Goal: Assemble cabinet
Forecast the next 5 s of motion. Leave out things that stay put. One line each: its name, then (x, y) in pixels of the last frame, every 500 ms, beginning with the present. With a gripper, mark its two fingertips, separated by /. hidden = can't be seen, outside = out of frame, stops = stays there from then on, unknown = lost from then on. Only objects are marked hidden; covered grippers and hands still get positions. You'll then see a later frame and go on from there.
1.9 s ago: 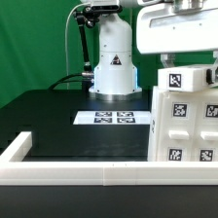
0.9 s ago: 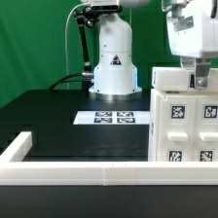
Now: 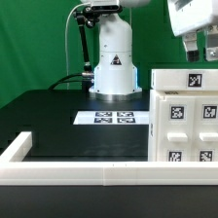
gripper: (193, 61)/(210, 60) (184, 63)/outside (178, 64)/outside (184, 61)/outside (188, 61)/outside (193, 70)/(198, 65) (186, 78)/(180, 72) (180, 82)/(177, 77) (176, 82)/(177, 77) (168, 82)/(185, 78) (167, 80)/(200, 79)

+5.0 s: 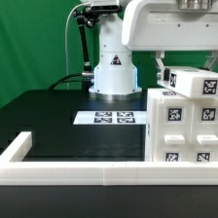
gripper: (167, 80)/(200, 79) (168, 79)/(204, 80) (174, 80)/(209, 82) (188, 80)/(213, 83) (195, 80)/(208, 84) (201, 80)/(209, 84) (202, 68)/(216, 70) (201, 69)/outside (193, 67)/outside (189, 69)/outside (187, 69)/outside

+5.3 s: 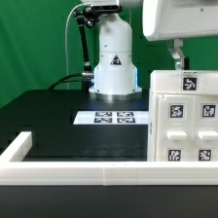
white cabinet top block: (189, 82) (189, 82) (189, 82) (189, 82) (189, 82) (189, 81) (193, 80) (197, 80) (197, 81) (194, 82) (193, 82)
gripper: (187, 69)/outside (194, 72)/(212, 69) (206, 73)/(201, 70) (202, 88)/(198, 82) (199, 87)/(198, 84) (192, 87)/(202, 85) (182, 86)/(209, 86) (180, 85)/(215, 86) (177, 84)/(214, 86) (173, 85)/(204, 88) (174, 86)/(197, 89)

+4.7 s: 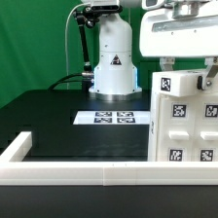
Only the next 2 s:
white cabinet top block: (193, 82) (192, 82) (195, 81) (191, 82) (188, 83)
white cabinet body with doors: (191, 130) (192, 130) (191, 129) (188, 129) (187, 130)
gripper: (173, 86)/(201, 88) (176, 86)/(193, 89) (184, 84)/(186, 86) (184, 84)/(183, 87) (185, 85)/(184, 90)

